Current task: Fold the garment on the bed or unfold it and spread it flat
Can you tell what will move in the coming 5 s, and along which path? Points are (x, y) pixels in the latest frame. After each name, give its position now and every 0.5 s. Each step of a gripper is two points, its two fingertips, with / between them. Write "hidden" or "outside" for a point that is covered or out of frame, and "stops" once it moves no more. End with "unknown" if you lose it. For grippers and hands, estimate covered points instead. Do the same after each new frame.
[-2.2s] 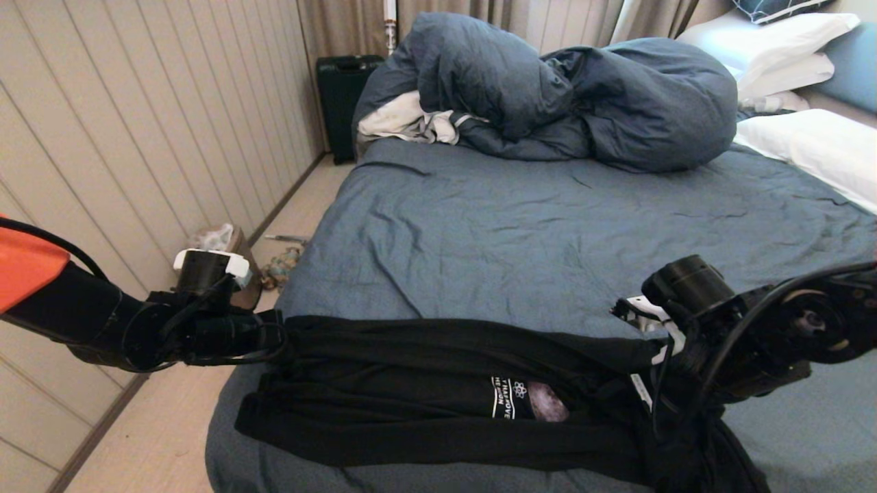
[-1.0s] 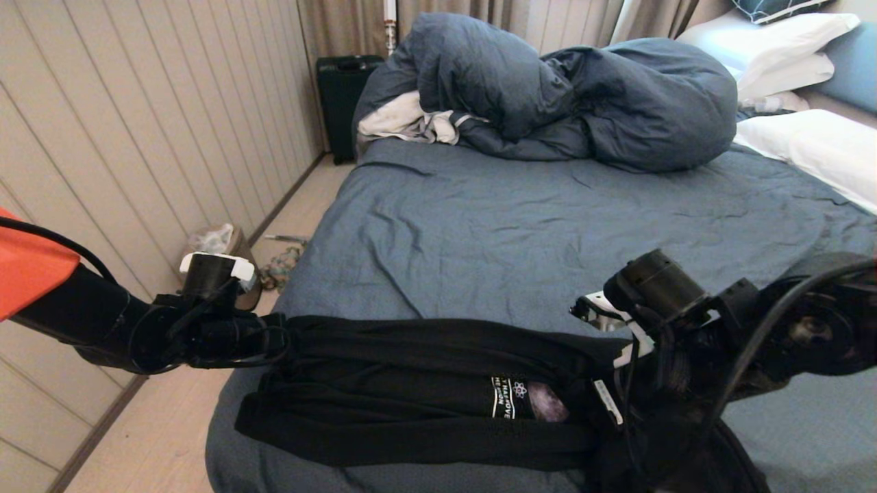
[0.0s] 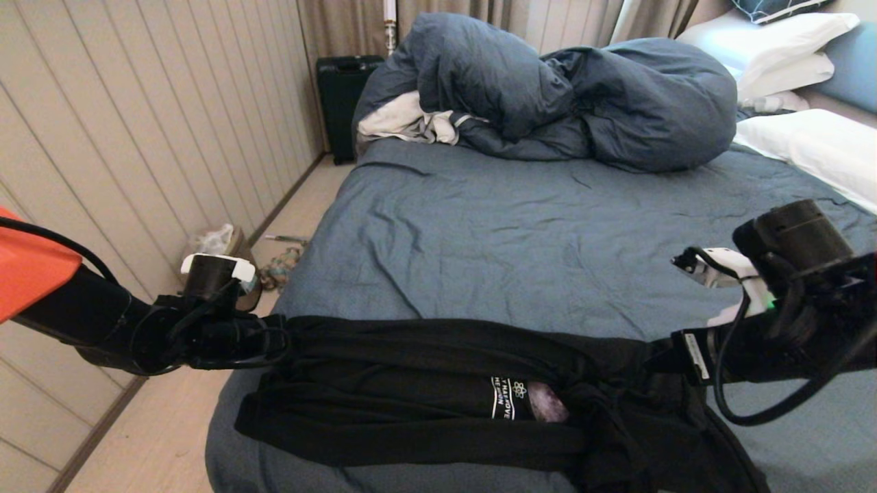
robot's left gripper: (282, 342)/(283, 342) (289, 341)/(290, 341) (288, 343)/(289, 343) (290, 348)/(291, 348) (291, 350)/(292, 349) (292, 352)/(294, 351) stops
robot's right gripper: (648, 372)/(692, 366) (671, 382)/(673, 382) (654, 414)/(691, 408) (652, 410)/(713, 404) (638, 407)/(711, 416) (630, 413)/(706, 421) (640, 417)/(678, 421) (665, 370)/(667, 370) (680, 356)/(682, 357) (682, 357)/(685, 358) (658, 346)/(693, 359)

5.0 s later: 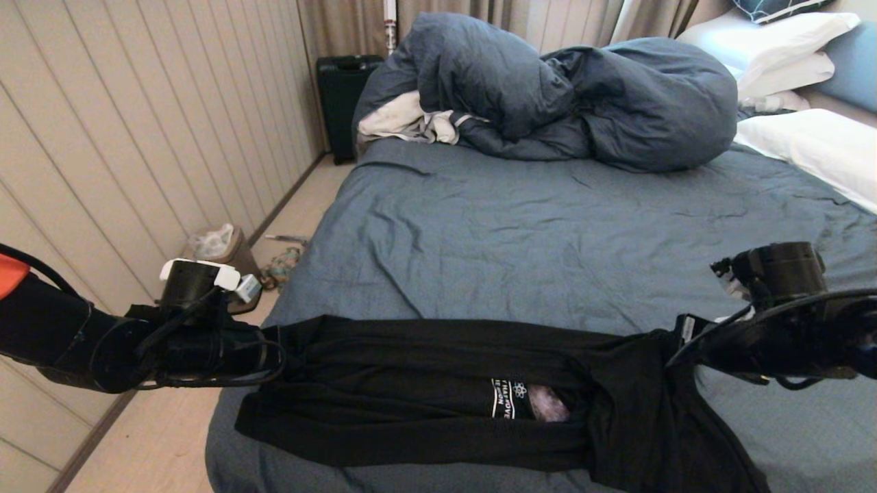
robot's left gripper: (295, 356)/(296, 356) (295, 355)/(296, 355) (295, 355)/(296, 355) (293, 349)/(294, 349) (279, 331)/(280, 331) (271, 321)/(272, 321) (279, 327)/(280, 327) (279, 326)/(280, 325) (279, 327)/(280, 326) (273, 318)/(274, 318) (273, 318)/(274, 318)
robot's right gripper: (658, 346)/(693, 359) (673, 315)/(727, 341) (705, 349)/(726, 358) (745, 400)/(748, 400) (741, 407)/(743, 408) (714, 409)/(746, 414) (684, 407)/(729, 409) (655, 417)/(702, 415) (645, 412)/(694, 408) (639, 422)/(682, 417) (657, 419)/(660, 418)

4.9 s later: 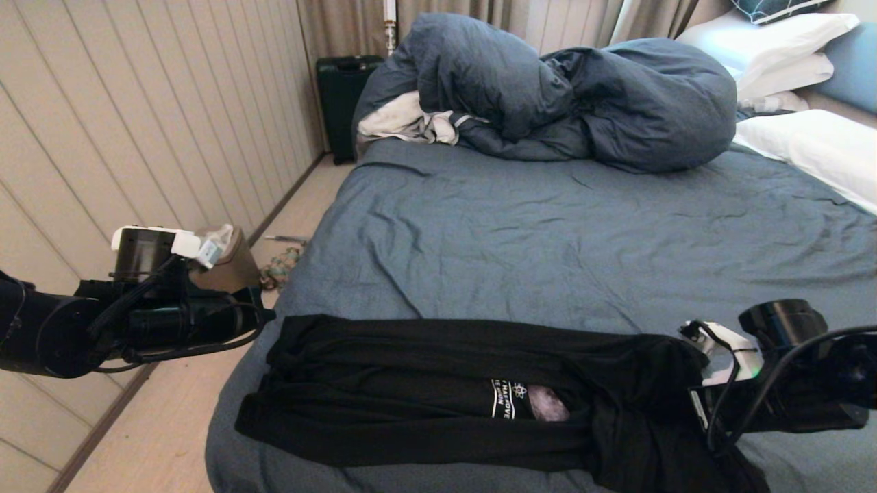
black T-shirt: (499, 400) (501, 396) (571, 398) (646, 400) (708, 400) (689, 392) (649, 381) (620, 393) (596, 409) stops
robot's right gripper: (649, 423)/(671, 421) (659, 389)/(662, 389) (736, 377)/(739, 377) (841, 381)/(846, 382) outside (831, 316)/(835, 317) (703, 313)/(706, 311) (611, 359)/(614, 356) (551, 371)/(566, 358) (539, 376)/(577, 343) (620, 377)/(622, 376)

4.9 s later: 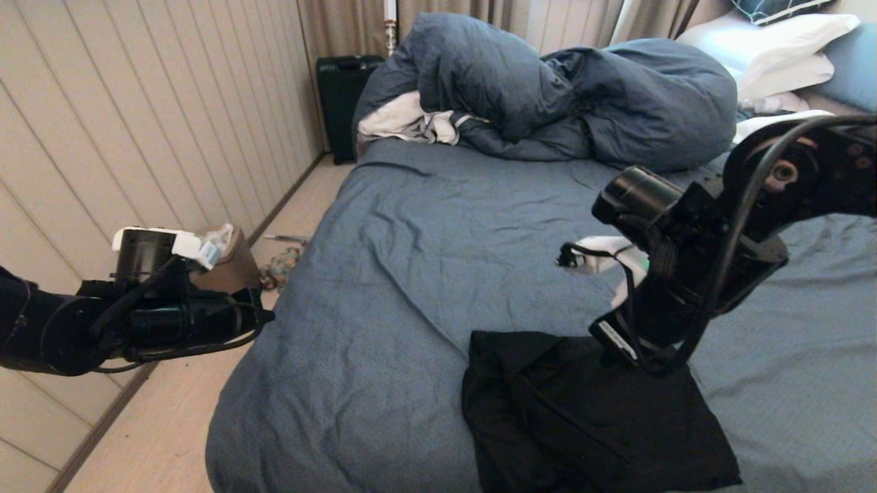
robot's right gripper: (610, 367)/(614, 365) (618, 413)/(620, 411) (583, 448)/(584, 447) (541, 479)/(542, 477) (562, 381)/(564, 380) (581, 348)/(583, 347) (538, 361)/(540, 360) (465, 362)/(467, 360) (464, 341)/(466, 340) (541, 335)/(542, 334) (542, 392)/(543, 391)

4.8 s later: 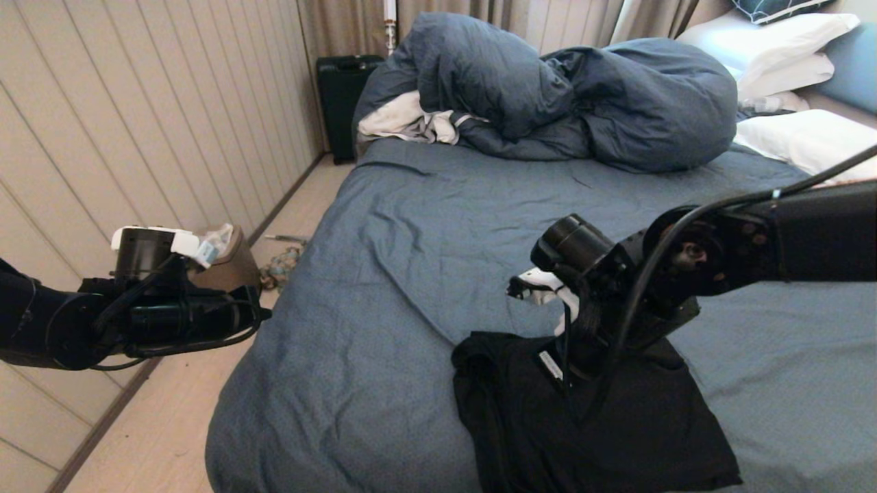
robot's left gripper: (269, 317)/(270, 316) (270, 315)/(271, 314) (269, 315)/(270, 315) (269, 322)/(270, 322) (278, 335)/(279, 334) (282, 339)/(283, 338) (284, 340)/(285, 340) (320, 345)/(321, 345) (402, 364)/(429, 369) (445, 372)/(497, 392) (467, 383)/(526, 411)
robot's right gripper: (557, 380)/(559, 379) (515, 417)/(516, 416) (479, 415)/(480, 414) (547, 365)/(549, 364) (611, 438)/(612, 436) (614, 442)/(616, 440) (548, 395)/(582, 379) (589, 366)/(591, 365) (638, 342)/(640, 342) stops

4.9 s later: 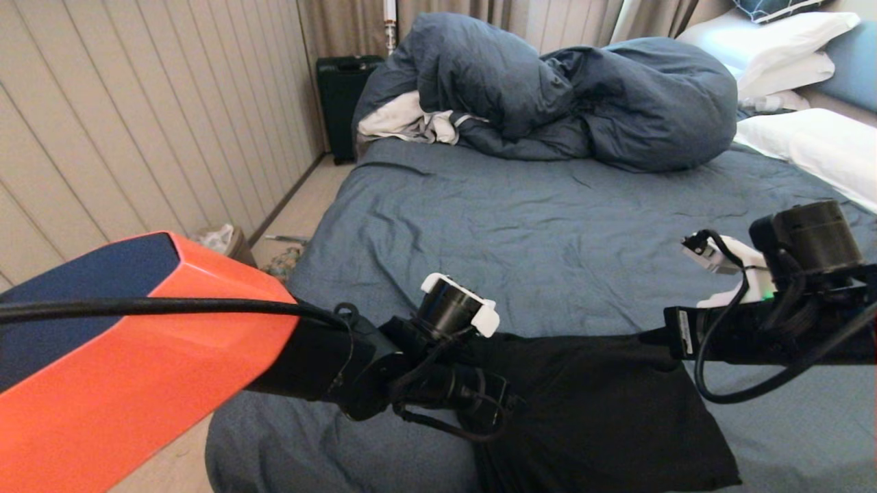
black T-shirt: (588, 414) (587, 412) (587, 411) (579, 404) (557, 386) (539, 373) stops
robot's left gripper: (466, 381)/(526, 408) (471, 390)/(520, 414) (503, 386)/(505, 387) (502, 352)/(504, 353) (492, 305)/(494, 306) (480, 304)/(484, 306) (456, 294)/(497, 308) (377, 309)/(432, 327) (380, 338)/(394, 342) (467, 344)/(469, 345) (465, 374)/(467, 374)
robot's right gripper: (643, 343)/(645, 343) (640, 343)/(642, 343) (641, 344)/(643, 344) (643, 343)/(645, 343) (642, 344)/(644, 344) (642, 345)/(643, 345) (641, 345)/(643, 345) (636, 347)/(638, 347) (587, 352)/(589, 353) (579, 344)/(581, 344) (577, 365)/(578, 365)

